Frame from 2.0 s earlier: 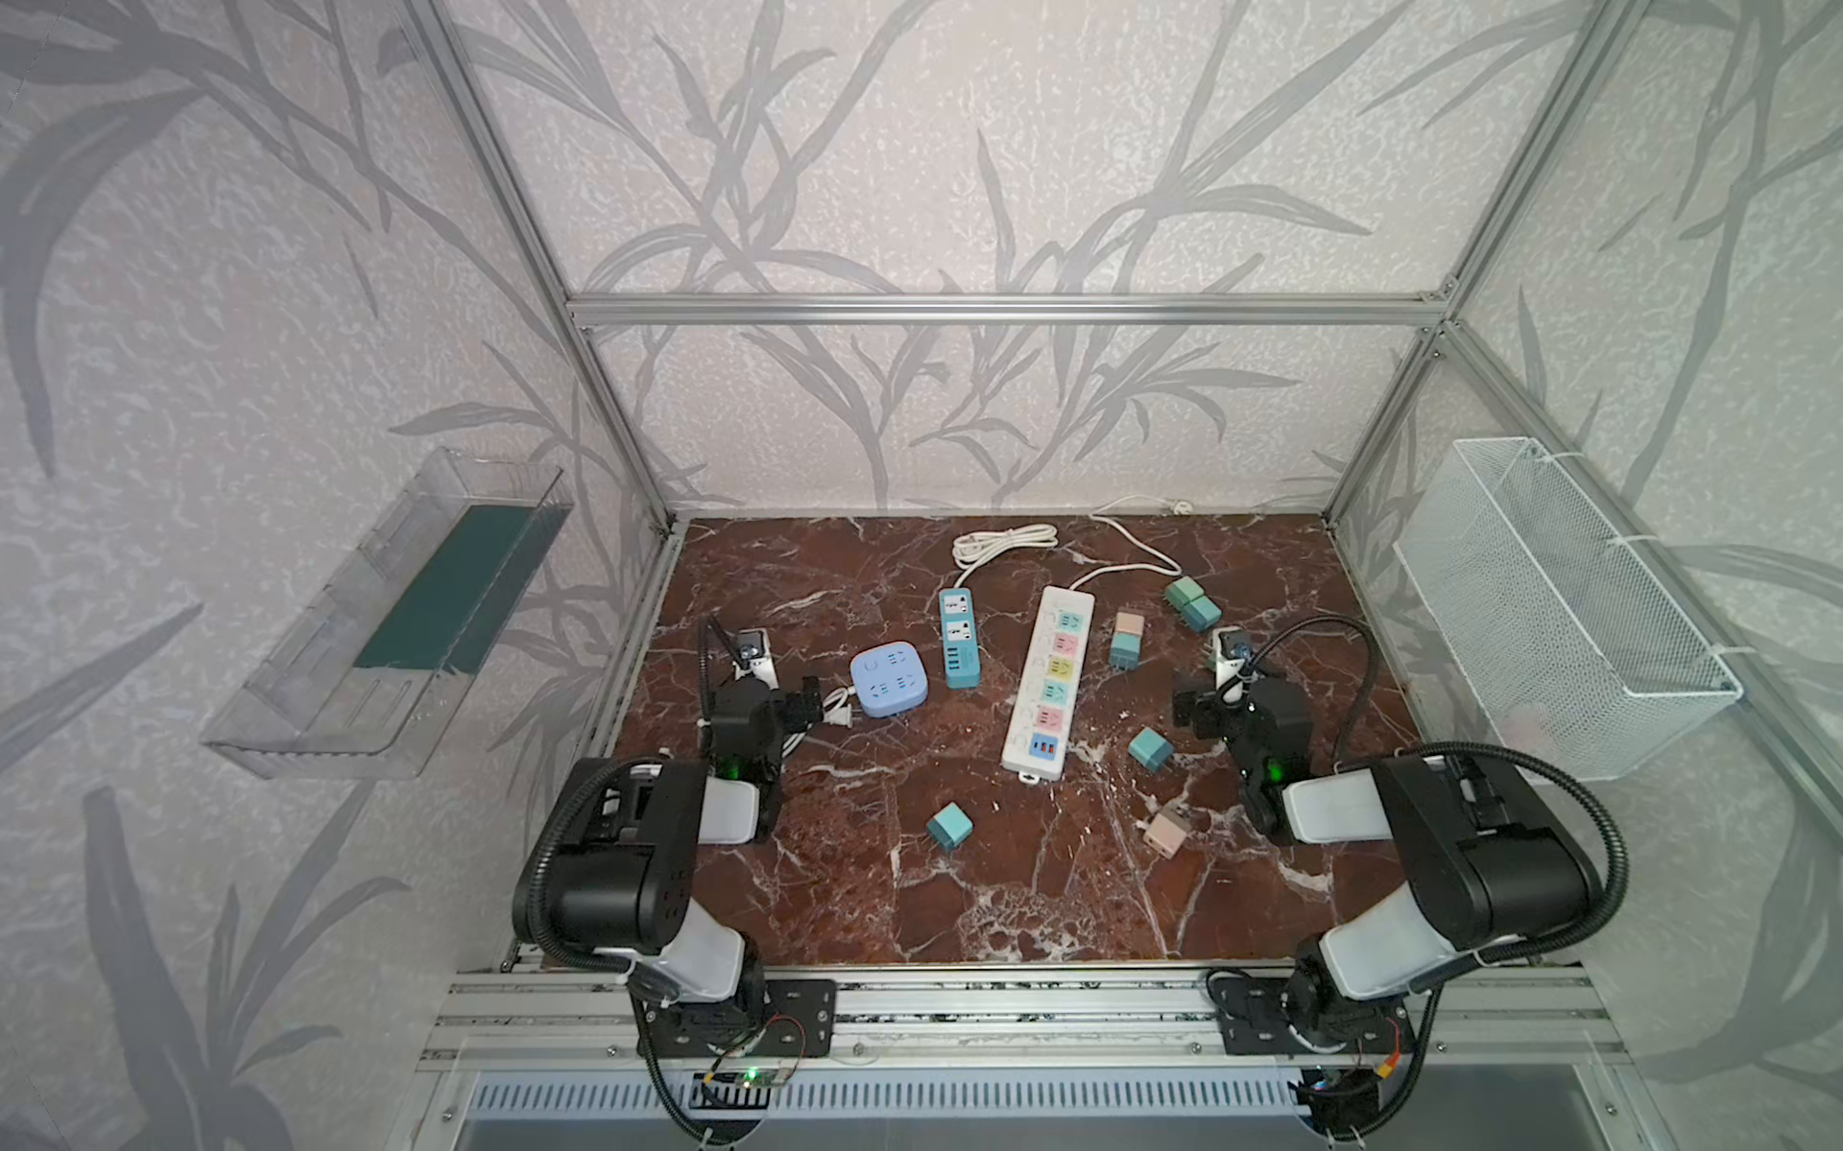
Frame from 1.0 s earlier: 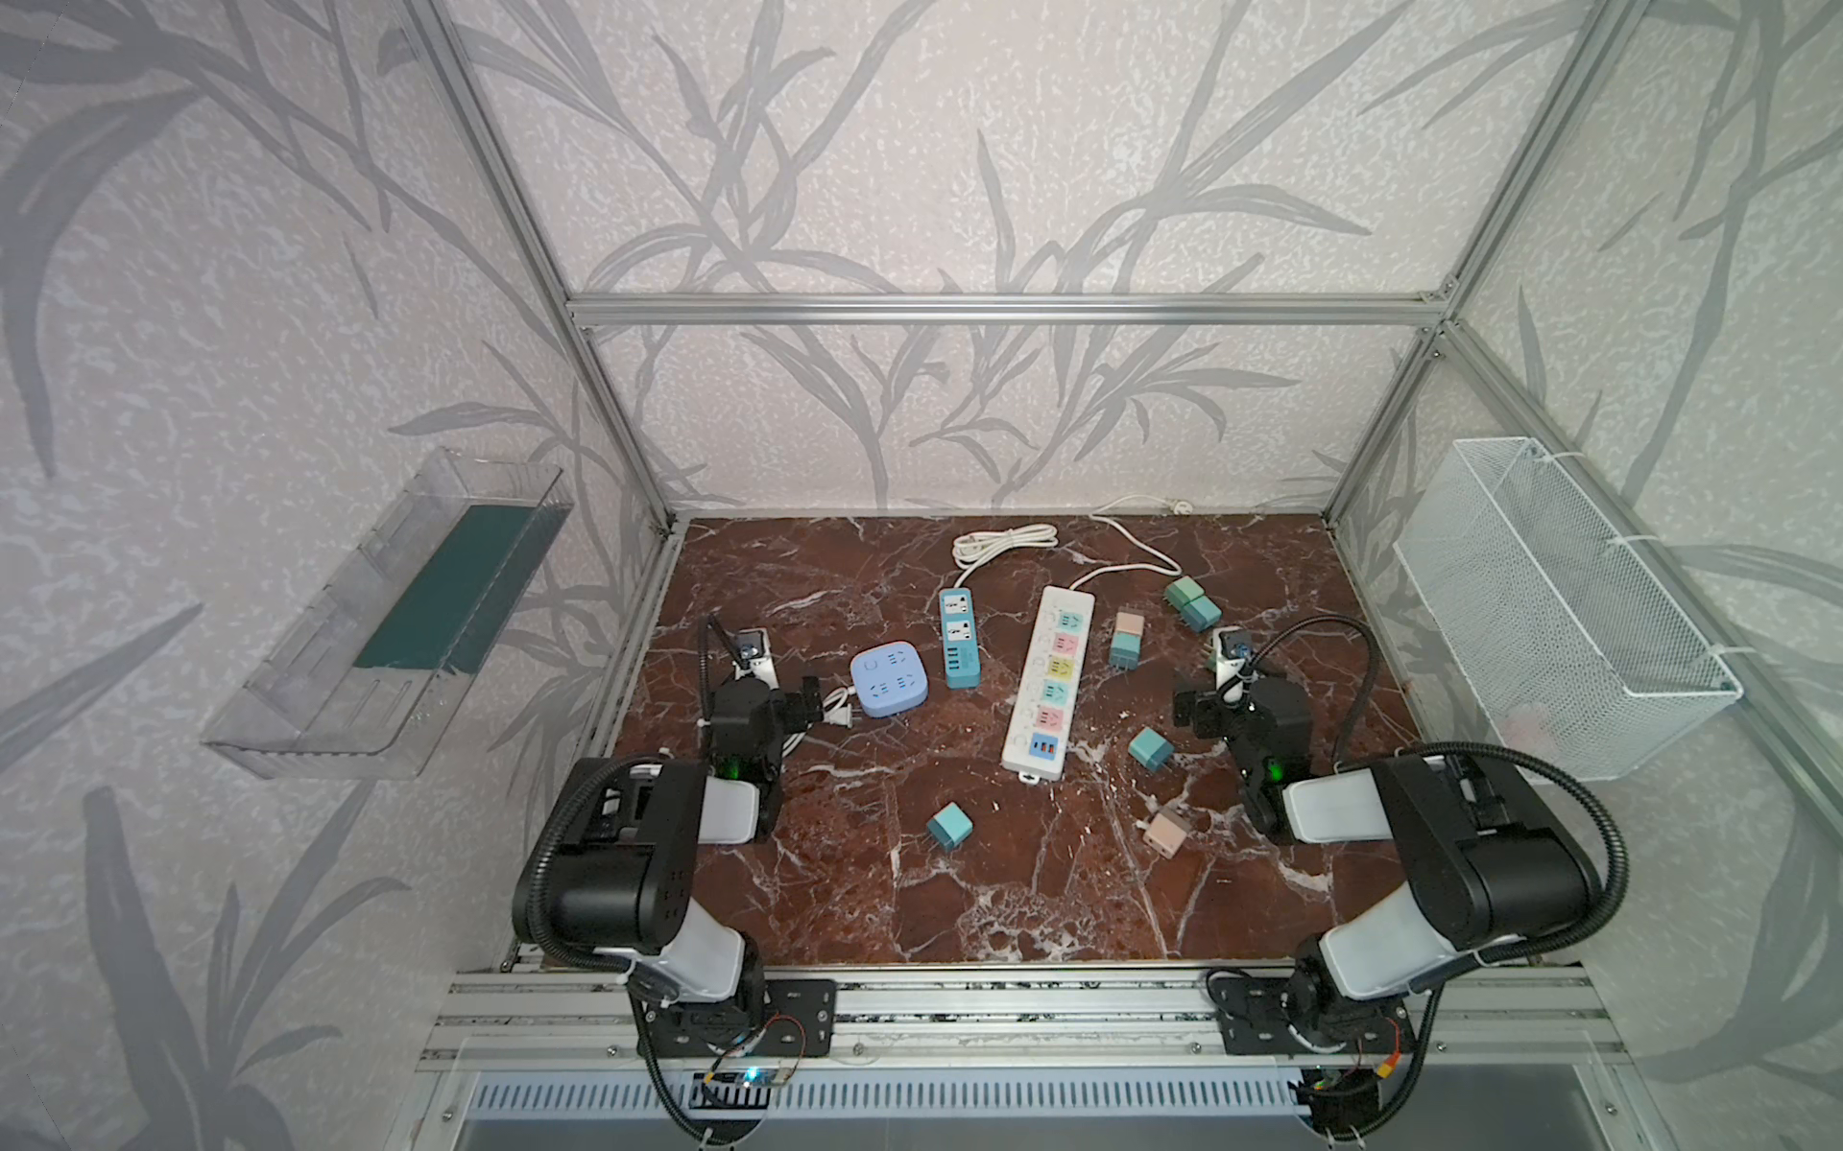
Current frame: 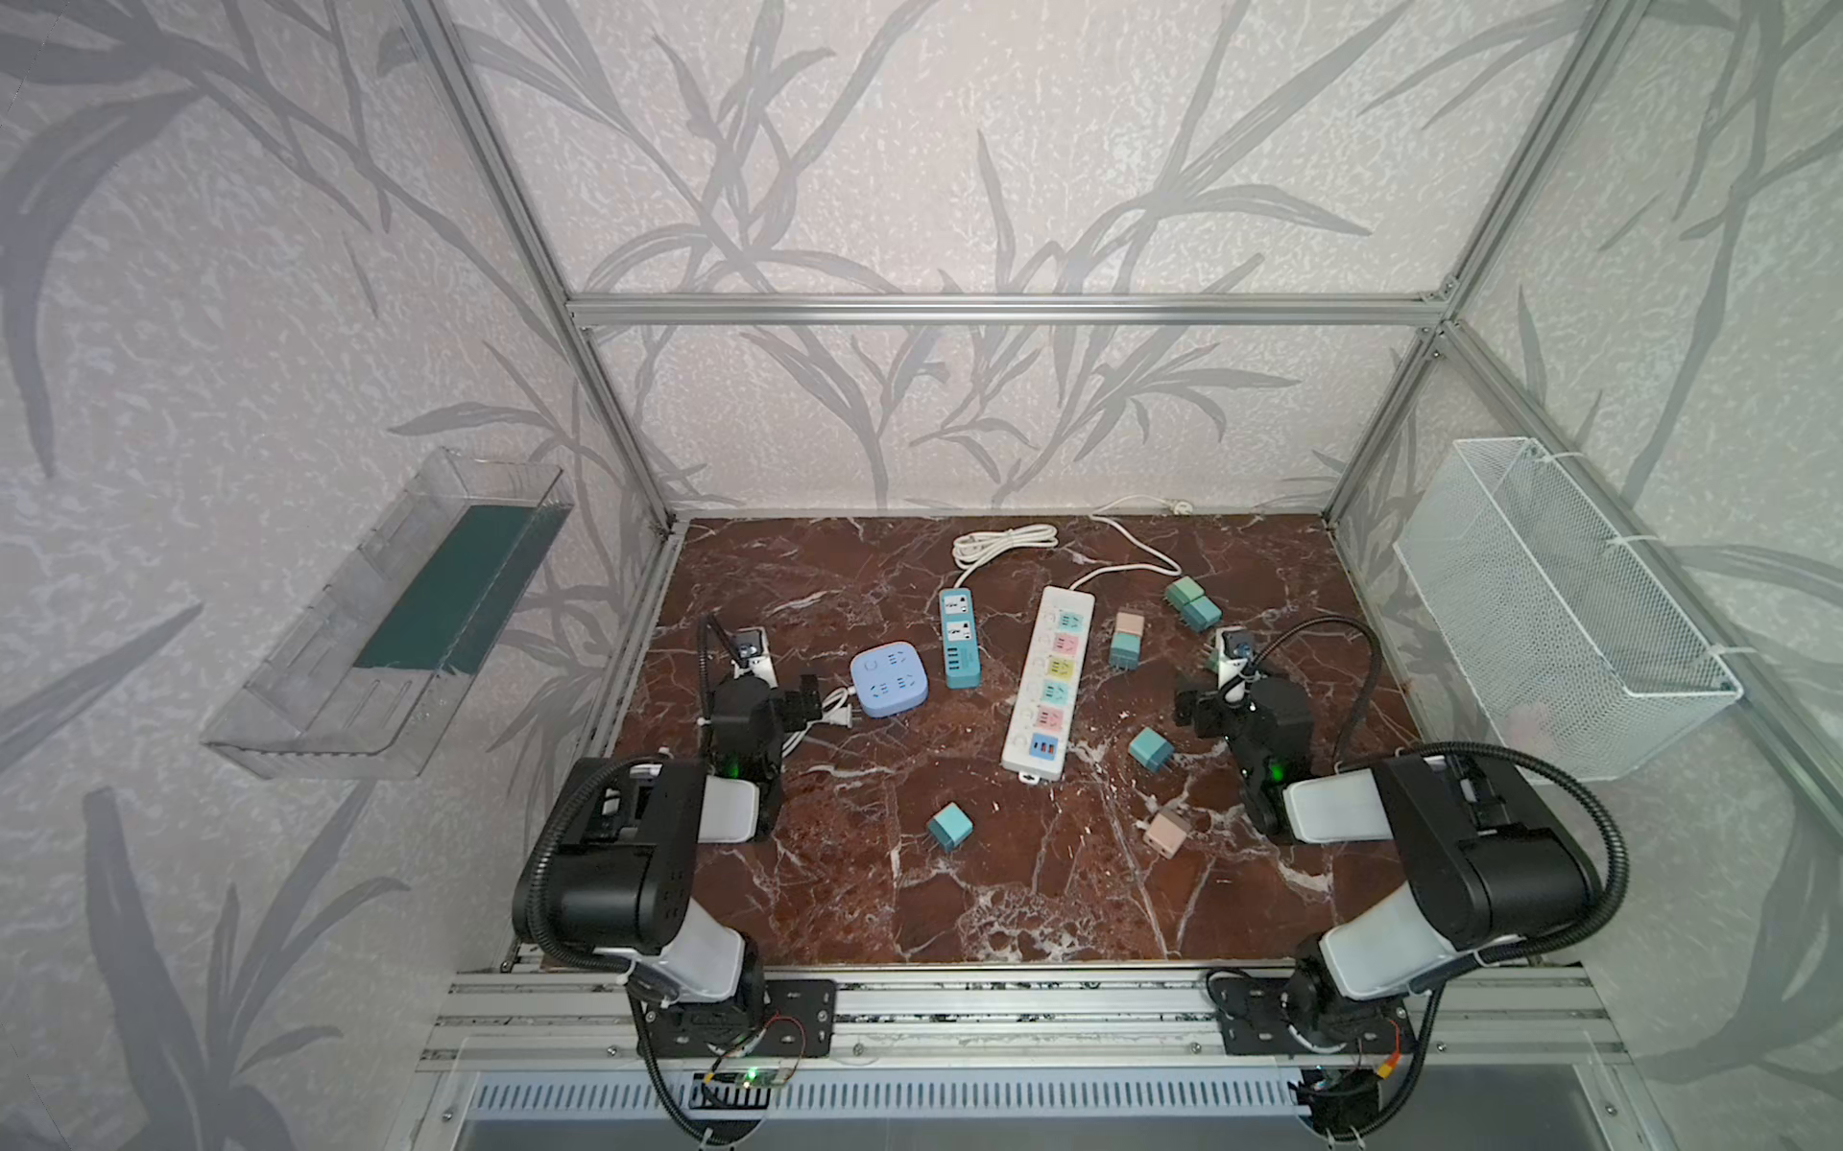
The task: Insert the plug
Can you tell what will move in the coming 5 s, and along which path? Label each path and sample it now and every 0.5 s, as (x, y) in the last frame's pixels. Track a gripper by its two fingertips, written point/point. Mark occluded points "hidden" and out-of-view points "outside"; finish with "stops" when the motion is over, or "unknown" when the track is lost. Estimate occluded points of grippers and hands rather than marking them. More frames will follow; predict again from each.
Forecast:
blue square power socket: (890, 679) (890, 679) (890, 679) (890, 679) (892, 709) (895, 738) (896, 748) (897, 748) (898, 748) hidden (896, 711)
left gripper: (803, 676)/(821, 685) (803, 648)/(822, 661) (815, 611)/(831, 633) (849, 575)/(861, 604) (859, 633)/(878, 647) (869, 691)/(896, 691) (880, 736)/(909, 730) (891, 773)/(920, 768) (904, 805)/(933, 799) (940, 747)/(968, 734) (925, 799)/(958, 787)
right gripper: (1178, 699)/(1195, 685) (1171, 695)/(1185, 676) (1152, 711)/(1156, 681) (1135, 731)/(1135, 693) (1130, 748)/(1127, 708) (1125, 765)/(1120, 723) (1106, 779)/(1099, 736) (1081, 791)/(1071, 748) (1059, 803)/(1047, 760) (1088, 808)/(1074, 765) (1094, 816)/(1079, 768)

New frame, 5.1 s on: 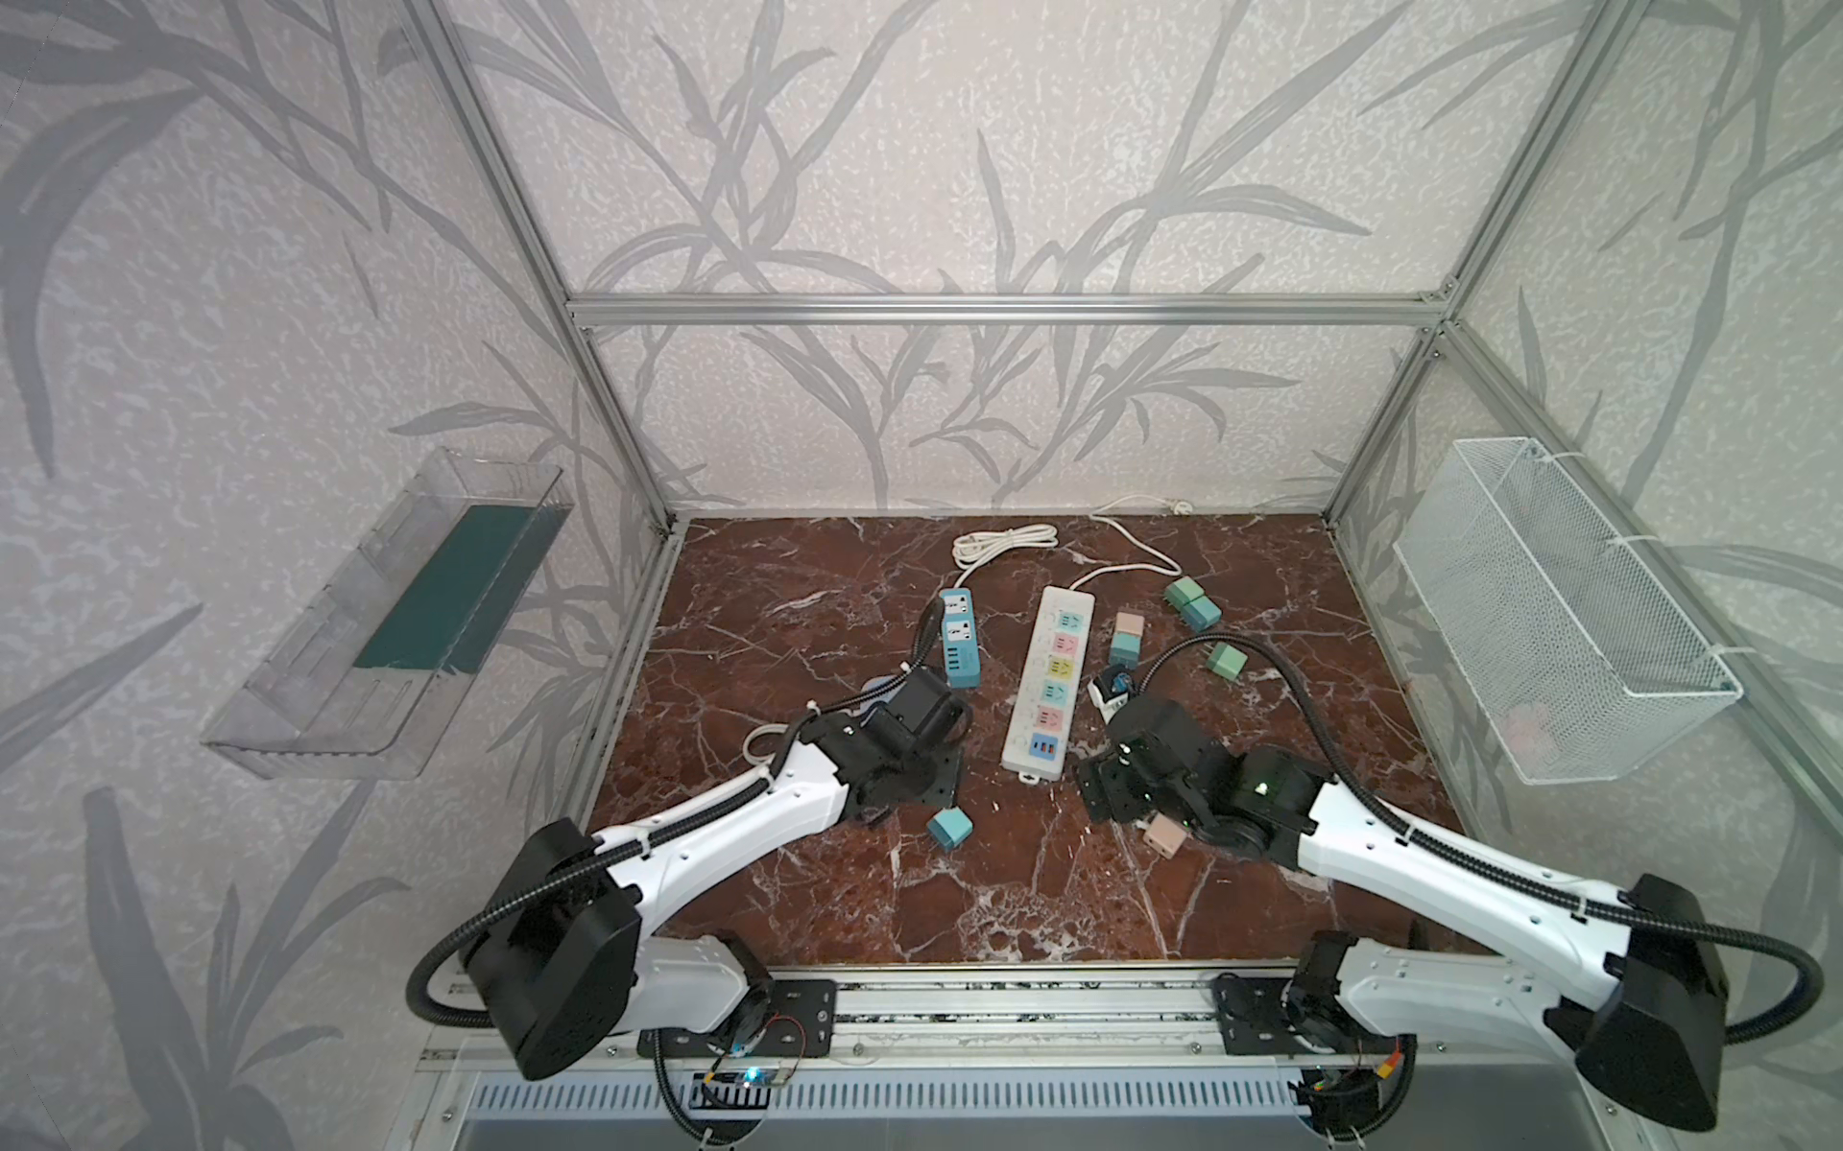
teal plug cube: (950, 826) hidden hidden hidden (1014, 774) (1045, 763) hidden hidden hidden (1067, 745) (1101, 720)
left gripper: (921, 809)/(956, 797) (934, 845)/(966, 849) (937, 844)/(970, 849) (939, 843)/(973, 849) (999, 771)/(1025, 791) (1031, 754)/(1051, 780) (1034, 751)/(1054, 777) (1034, 751)/(1054, 777) (1033, 751)/(1056, 777) (999, 725)/(1023, 758) (860, 635)/(888, 658)
right gripper: (1094, 817)/(1080, 768) (1101, 818)/(1086, 767) (1108, 821)/(1091, 771) (1114, 823)/(1097, 774) (1114, 814)/(1097, 768) (1091, 783)/(1074, 742) (1065, 780)/(1048, 740) (1060, 774)/(1048, 740) (1066, 776)/(1054, 739) (1078, 766)/(1067, 729) (1112, 743)/(1101, 708)

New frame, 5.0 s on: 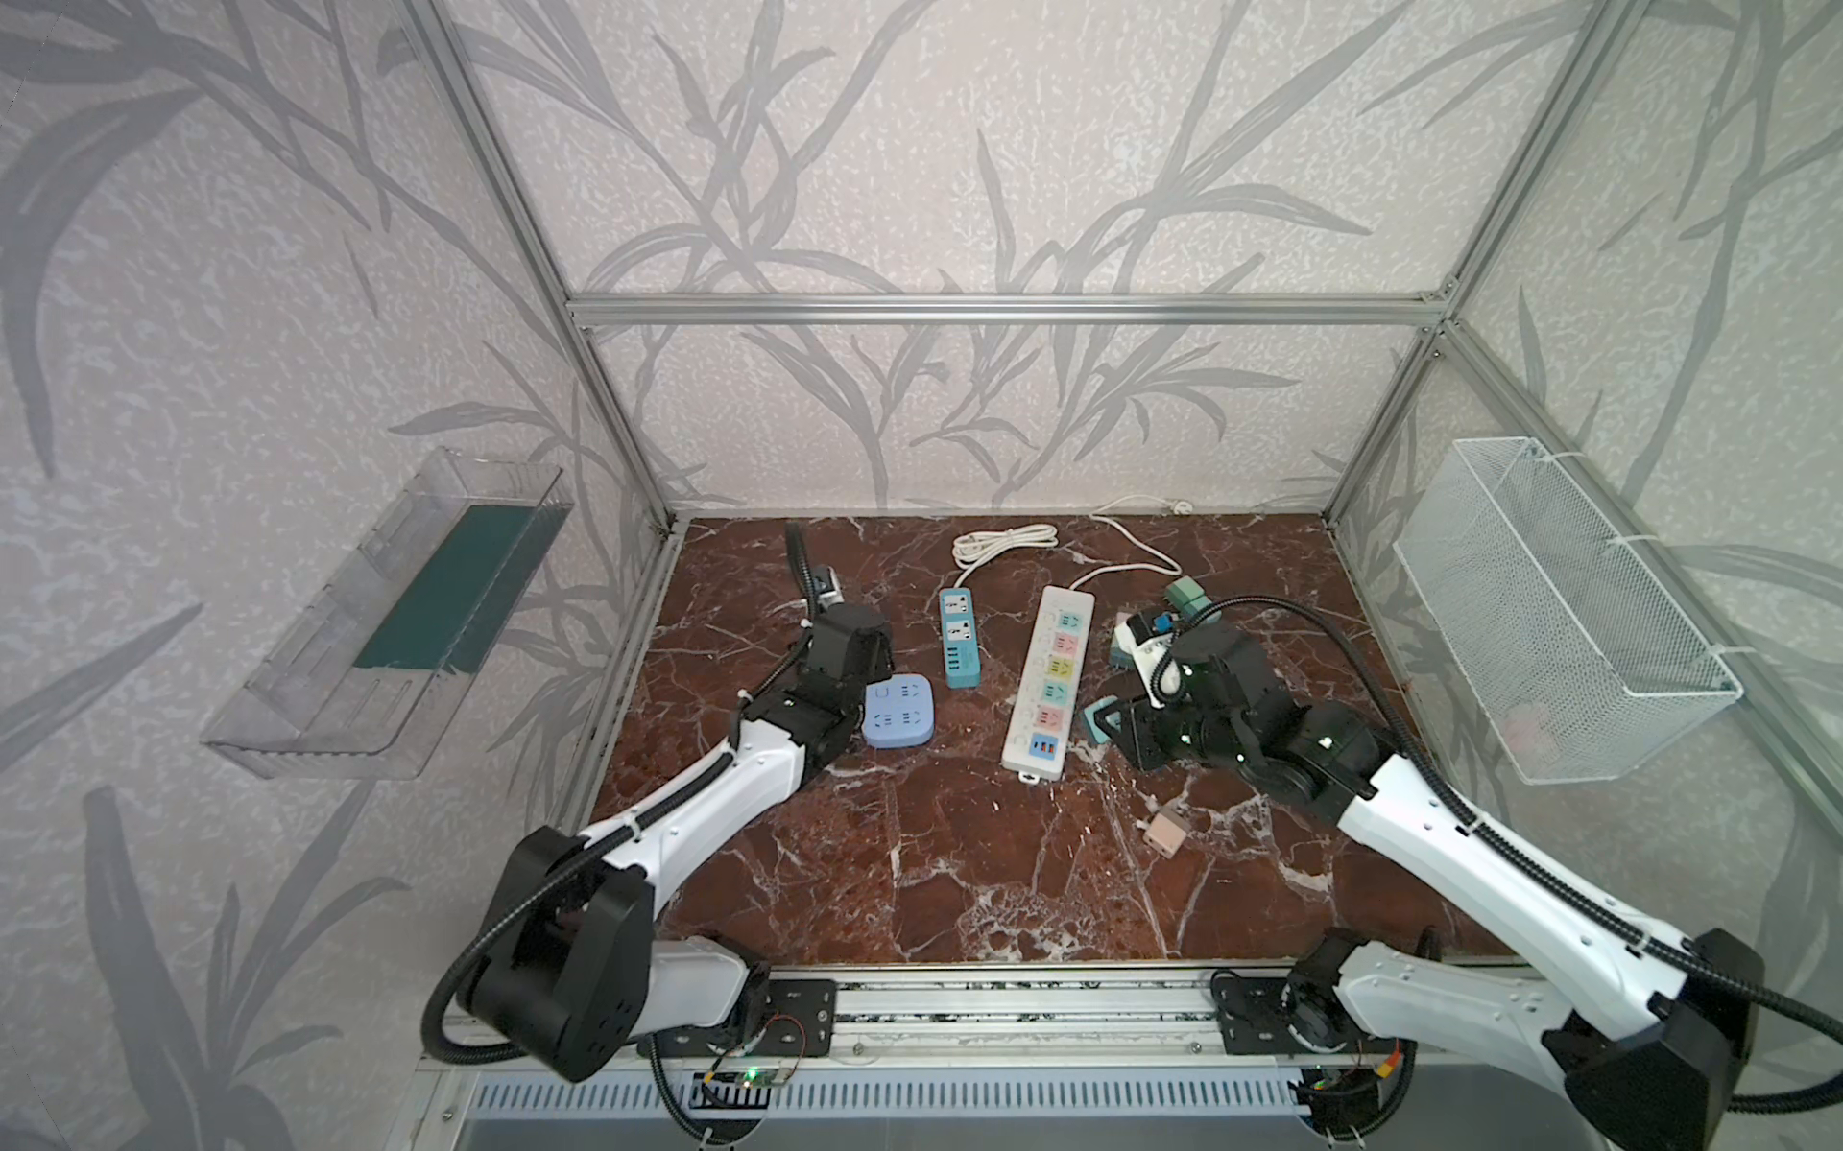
blue square power socket: (896, 711) (896, 711) (896, 712) (899, 722) (904, 730) (911, 737) (917, 744) (928, 758) (936, 771) stops
teal plug cube: (1100, 719) (1112, 727) (1111, 732) (1018, 721) (956, 714) hidden hidden hidden hidden hidden hidden
left gripper: (861, 633)/(890, 656) (850, 661)/(867, 688) (840, 688)/(846, 720) (834, 716)/(845, 744) (839, 725)/(854, 751) (867, 700)/(883, 726) (896, 674)/(912, 700) (905, 655)/(923, 681) (883, 651)/(903, 679) (862, 663)/(880, 694) (844, 673)/(861, 708)
right gripper: (1112, 742)/(1100, 708) (1122, 750)/(1112, 716) (1119, 755)/(1110, 721) (1026, 742)/(1014, 710) (967, 734)/(953, 703) (975, 735)/(961, 705) (983, 736)/(969, 707) (984, 741)/(969, 713) (971, 753)/(956, 726) (957, 758)/(939, 738) (944, 763)/(923, 748)

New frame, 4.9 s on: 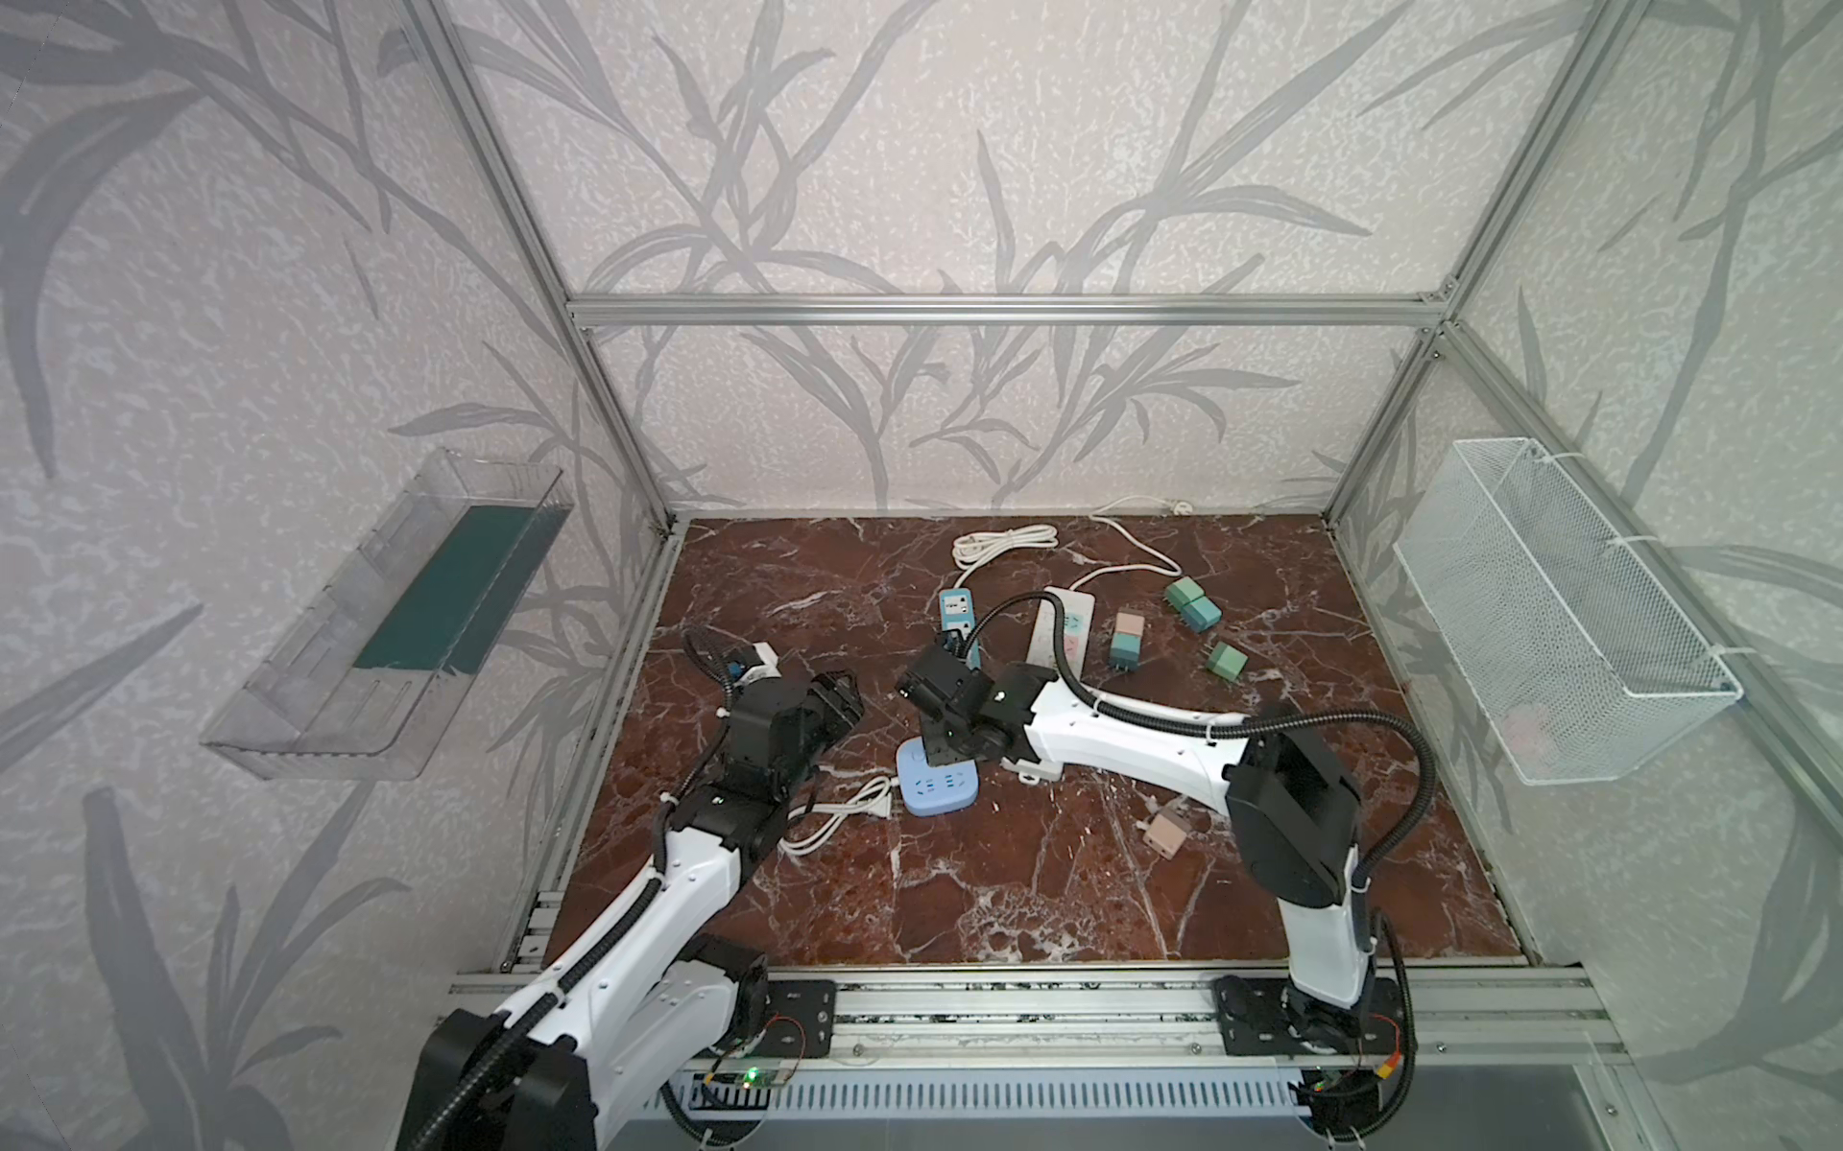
right gripper: (945, 763)/(924, 748) (937, 765)/(917, 750) (930, 767)/(910, 752) (925, 769)/(904, 755) (926, 771)/(903, 759) (927, 773)/(902, 764) (934, 759)/(906, 752) (954, 746)/(926, 723) (970, 768)/(947, 736) (983, 794)/(962, 764) (1000, 802)/(980, 775)

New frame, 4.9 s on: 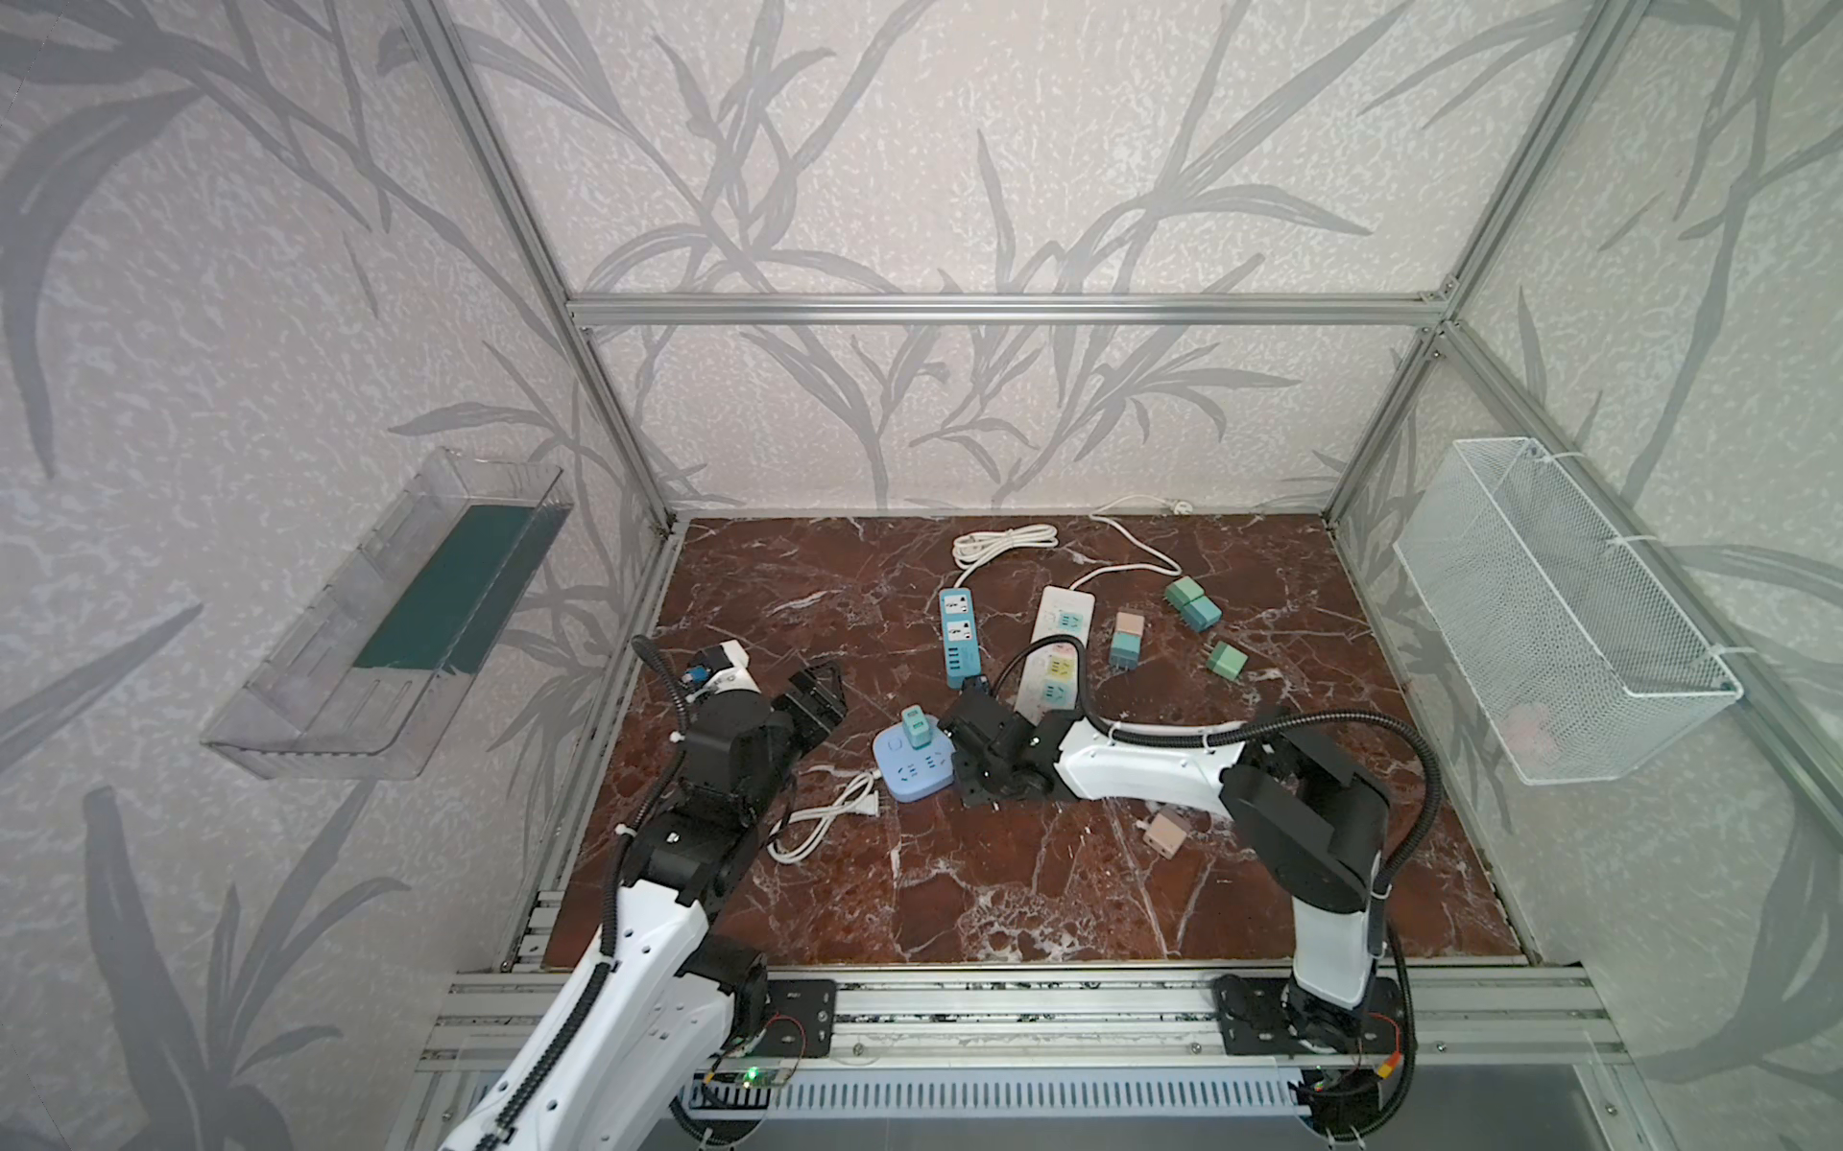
pink plug cube: (1166, 832) (1166, 832) (1166, 832) (1166, 832) hidden hidden hidden hidden (1025, 820) stops
left gripper: (829, 665)/(847, 708) (838, 656)/(852, 705) (850, 662)/(863, 707) (857, 665)/(867, 708) (858, 665)/(867, 708) (858, 665)/(867, 708) (858, 668)/(867, 711) (858, 670)/(867, 714) (882, 666)/(886, 711) (953, 695)/(948, 743) (1025, 766)/(1007, 809)
right gripper: (979, 803)/(959, 777) (1083, 800)/(1065, 768) (1149, 831)/(1125, 807) (1175, 847)/(1147, 828) (1175, 852)/(1148, 837) (1087, 865)/(1061, 845) (1004, 903)/(975, 879) (1014, 912)/(985, 886) (1044, 878)/(1013, 845) (1096, 839)/(1072, 801) (1144, 830)/(1128, 784)

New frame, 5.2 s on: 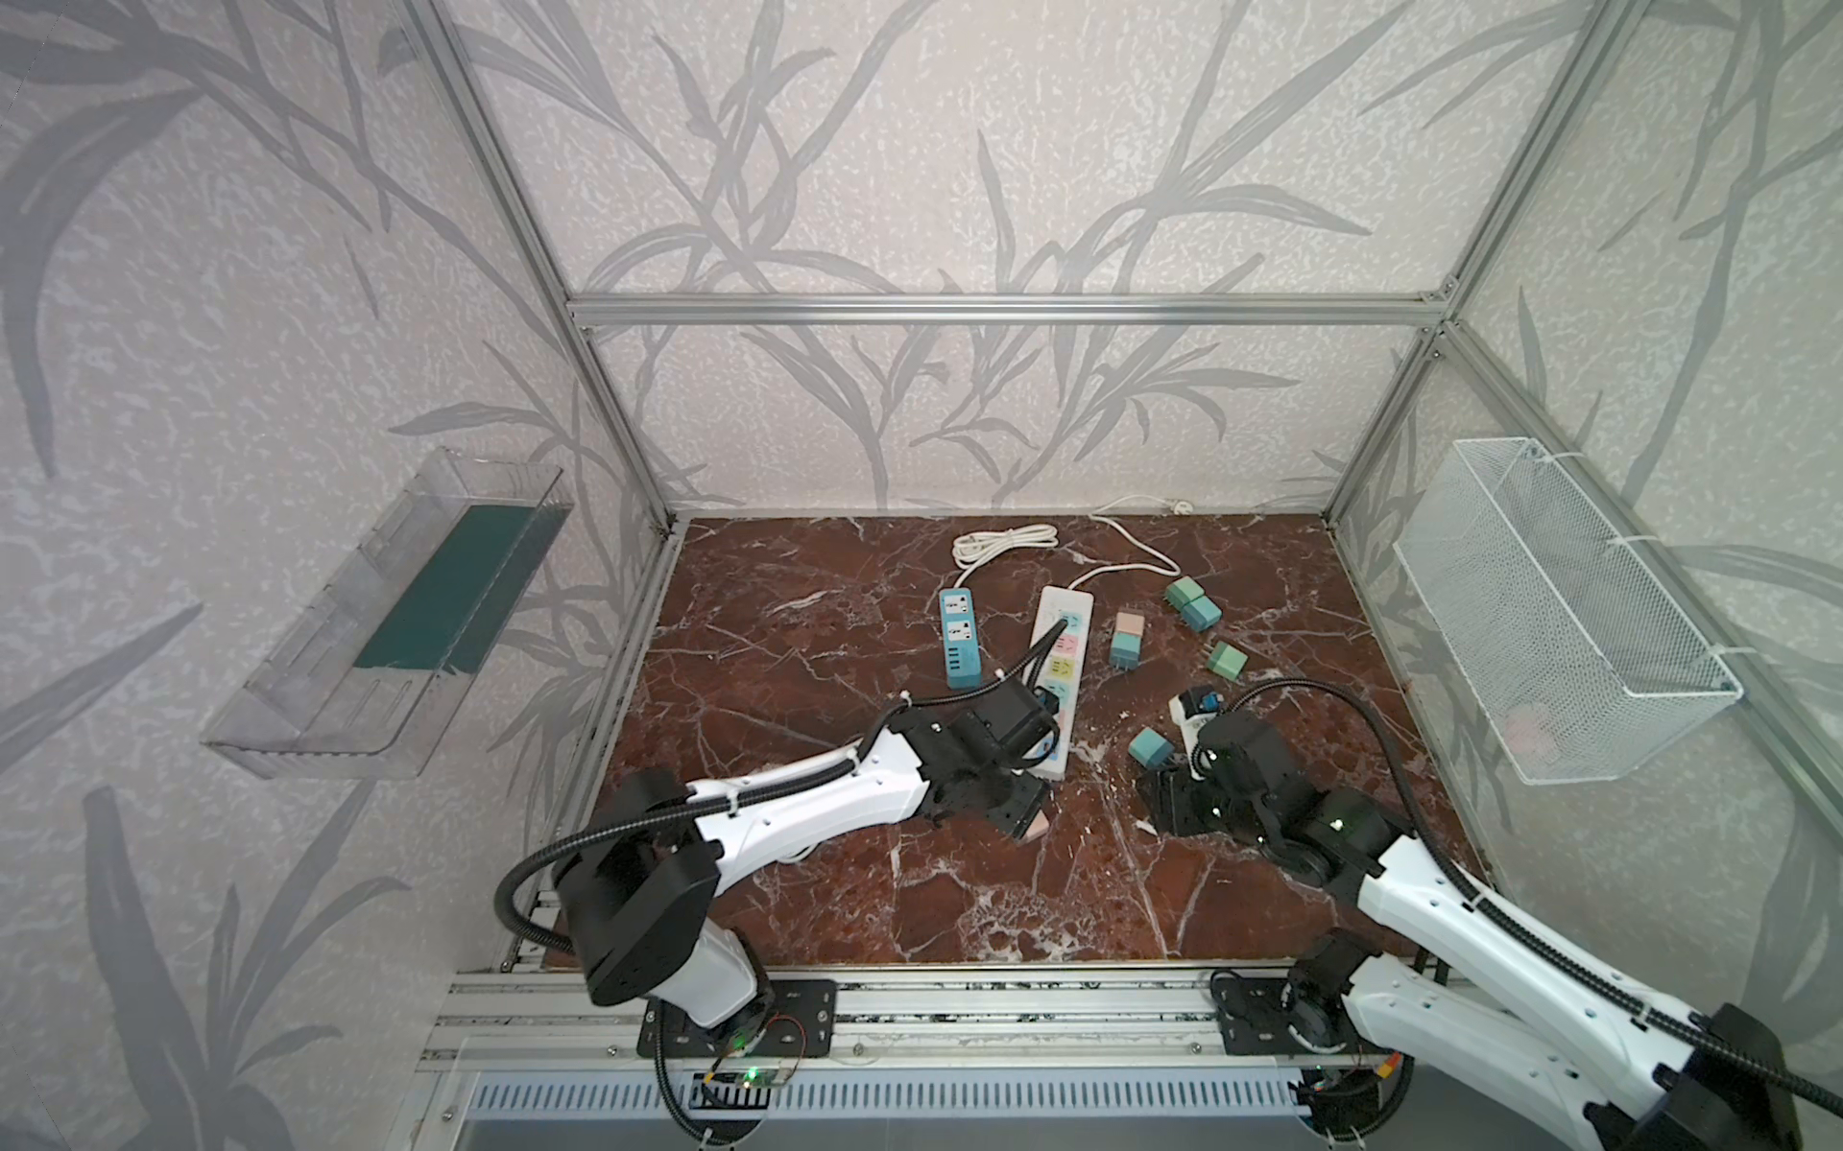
pink plug cube: (1025, 820) hidden hidden hidden hidden (1042, 803) (1067, 789) (1068, 786) (1068, 786) (1066, 786) (982, 756)
left gripper: (1045, 794)/(1022, 834) (1053, 821)/(1025, 856) (1054, 823)/(1028, 857) (1057, 823)/(1031, 852) (1051, 823)/(1028, 852) (1038, 796)/(1041, 828) (1060, 779)/(1069, 811) (1061, 777)/(1071, 807) (1060, 777)/(1071, 806) (1038, 766)/(1063, 806) (867, 679)/(885, 730)
right gripper: (1158, 832)/(1143, 783) (1152, 832)/(1138, 783) (1152, 832)/(1137, 783) (1152, 832)/(1137, 783) (1157, 832)/(1143, 783) (1149, 805)/(1127, 753) (1105, 813)/(1083, 765) (1092, 811)/(1075, 764) (1086, 806)/(1072, 763) (1078, 803)/(1063, 765) (996, 776)/(979, 739)

